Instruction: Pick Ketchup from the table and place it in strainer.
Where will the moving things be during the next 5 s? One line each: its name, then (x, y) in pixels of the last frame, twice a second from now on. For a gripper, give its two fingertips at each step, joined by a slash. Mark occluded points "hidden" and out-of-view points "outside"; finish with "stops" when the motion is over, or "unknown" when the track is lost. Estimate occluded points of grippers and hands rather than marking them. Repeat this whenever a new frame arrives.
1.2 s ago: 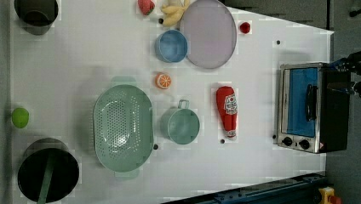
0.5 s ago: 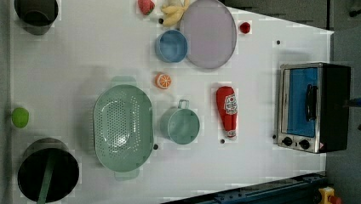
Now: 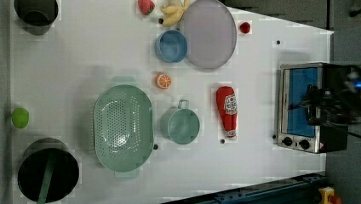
red ketchup bottle: (227, 110) (227, 110) (227, 110) (228, 109) (231, 107) (234, 105) (257, 101) (251, 96) (170, 121) (138, 124) (119, 126)
robot gripper: (288, 107)/(307, 122) (264, 106)/(279, 117) (241, 106)/(251, 111) (227, 106)/(235, 108) (226, 108)/(236, 109) (226, 110)/(237, 110) (244, 107)/(256, 107) (233, 104)/(248, 105) (156, 127)/(168, 126) (130, 129)/(142, 127) (140, 130)/(152, 129)

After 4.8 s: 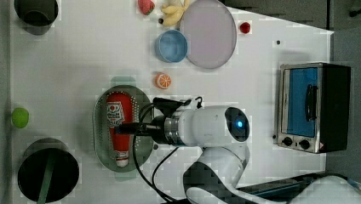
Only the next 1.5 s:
robot gripper: (115, 130)/(126, 127) (177, 130)/(191, 132) (249, 106)/(271, 120) (313, 80)/(327, 107)

